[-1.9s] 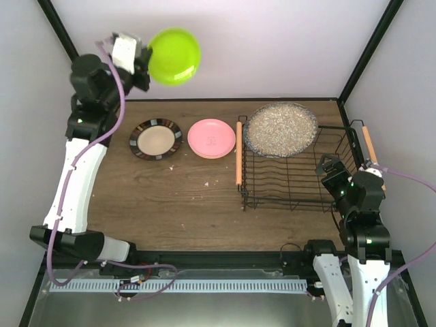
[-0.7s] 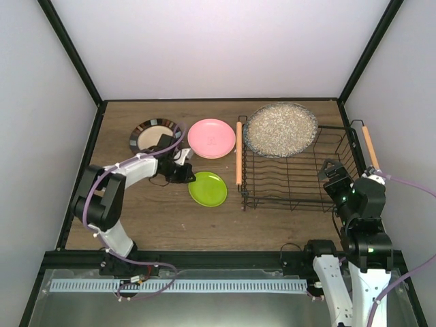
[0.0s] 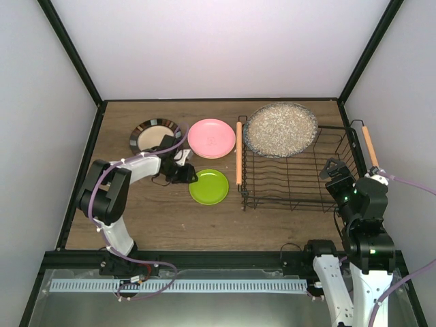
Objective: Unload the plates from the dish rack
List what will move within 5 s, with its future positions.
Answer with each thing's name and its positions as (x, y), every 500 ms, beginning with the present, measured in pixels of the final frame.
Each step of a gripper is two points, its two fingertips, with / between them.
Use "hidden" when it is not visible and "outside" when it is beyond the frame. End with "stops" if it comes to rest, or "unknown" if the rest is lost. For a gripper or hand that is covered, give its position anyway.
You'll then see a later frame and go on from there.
large speckled plate: (281, 130) (281, 130) (281, 130) (281, 130) (281, 130) (281, 130) (282, 129) (287, 123) (284, 96) (194, 68) (128, 97)
robot's left gripper: (188, 180)/(198, 180) (170, 65)/(192, 77) (245, 87)/(251, 104) (262, 99)/(264, 118) (267, 105)/(270, 119) (270, 108)/(270, 110) (269, 106)/(270, 107) (272, 101)/(273, 103) (271, 74)/(272, 76) (149, 31)/(150, 32) (77, 110)/(78, 109)
robot's right gripper: (331, 159)/(347, 181) (332, 160)/(348, 183) (333, 168)/(348, 190) (334, 174)/(350, 197) (337, 174)/(354, 197) (336, 173)/(354, 196) (336, 173)/(354, 196) (336, 173)/(354, 196) (332, 172)/(351, 194) (325, 169)/(343, 190) (314, 158)/(330, 177)

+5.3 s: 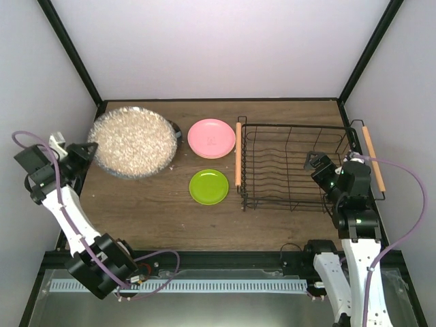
large speckled plate: (133, 142) (148, 188) (146, 192) (146, 193) (146, 194) (145, 195) (144, 195) (146, 198) stops
robot's left gripper: (97, 144)/(97, 143) (115, 186)/(116, 185) (113, 194)/(114, 192) (114, 193)/(115, 191) (113, 195)/(115, 191) (113, 198)/(115, 194) (112, 198)/(115, 194) (111, 202)/(115, 194) (109, 204)/(117, 191) (79, 167)/(96, 151) (111, 134)/(133, 130)
robot's right gripper: (310, 153)/(327, 171) (305, 156)/(323, 173) (305, 156)/(323, 173) (306, 156)/(324, 173) (306, 156)/(324, 174) (307, 156)/(324, 174) (308, 156)/(324, 174) (309, 158)/(325, 177) (310, 158)/(325, 178) (307, 157)/(324, 176) (289, 150)/(308, 165)

